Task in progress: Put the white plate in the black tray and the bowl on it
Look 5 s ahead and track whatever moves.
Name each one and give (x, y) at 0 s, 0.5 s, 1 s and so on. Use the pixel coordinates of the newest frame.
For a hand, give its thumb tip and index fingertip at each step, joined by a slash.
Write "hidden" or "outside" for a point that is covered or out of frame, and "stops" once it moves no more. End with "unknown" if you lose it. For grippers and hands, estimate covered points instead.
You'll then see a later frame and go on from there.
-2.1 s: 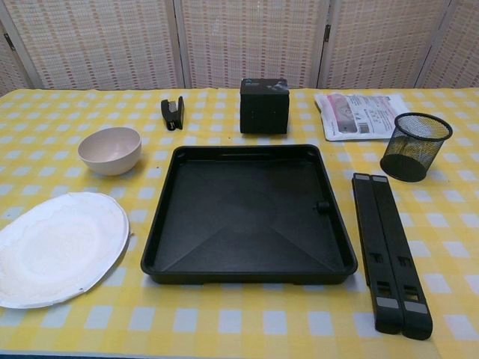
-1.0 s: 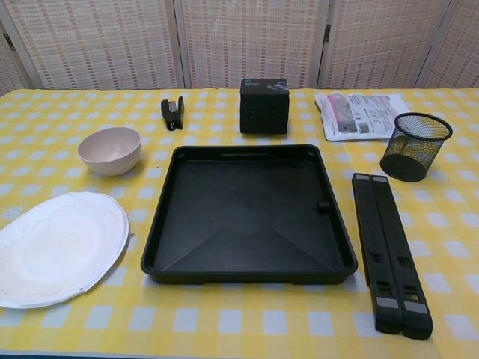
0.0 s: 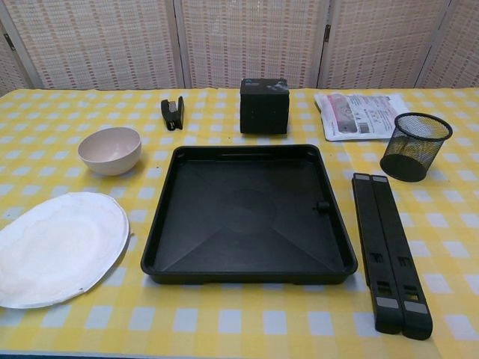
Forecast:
white plate: (57, 249) (57, 249) (57, 249) (57, 249) (57, 249) (57, 240) (33, 228) (10, 201) (44, 179) (109, 166) (183, 165)
five-fingered robot hand: outside (0, 303)/(5, 280) (1, 303)/(13, 280) (9, 298)/(21, 273) (16, 298)/(21, 283) (4, 280)/(2, 271) outside outside outside (47, 187)/(36, 179) (131, 180)/(122, 173)

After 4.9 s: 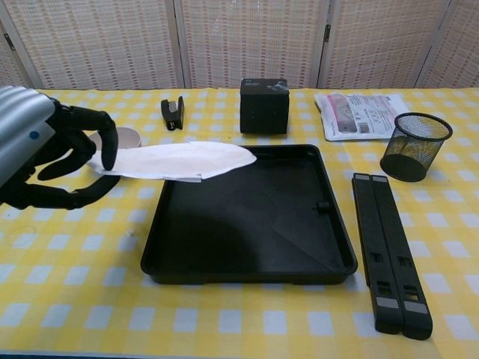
white plate: (171, 161) (231, 182) (262, 188) (263, 199) (258, 209) stops
beige bowl: (110, 151) (110, 151) (110, 151) (110, 151) (110, 151) (110, 151) (110, 151) (108, 149) (106, 147) (108, 143) (112, 134)
five-fingered robot hand: (117, 177)/(108, 169) (186, 194)/(180, 187) (215, 203)/(217, 192) (221, 216)/(232, 193) (204, 224)/(224, 176) (134, 182)/(144, 157) (110, 167)/(116, 153) (112, 169)/(119, 154) (109, 165)/(116, 149) (106, 164)/(109, 152) (111, 161)/(108, 153)

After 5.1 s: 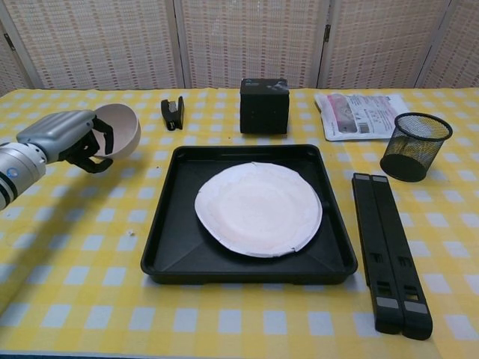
beige bowl: (112, 132) (143, 127) (199, 142) (247, 158) (266, 172) (272, 183) (265, 183) (253, 182) (266, 182) stops
five-fingered robot hand: (112, 160)/(108, 153) (139, 162)/(134, 154) (187, 180)/(185, 170) (235, 197)/(232, 187) (252, 208)/(251, 201) (255, 218)/(255, 211) (252, 217)/(253, 207) (252, 212)/(261, 191) (222, 192)/(241, 161) (88, 139)/(108, 91) outside

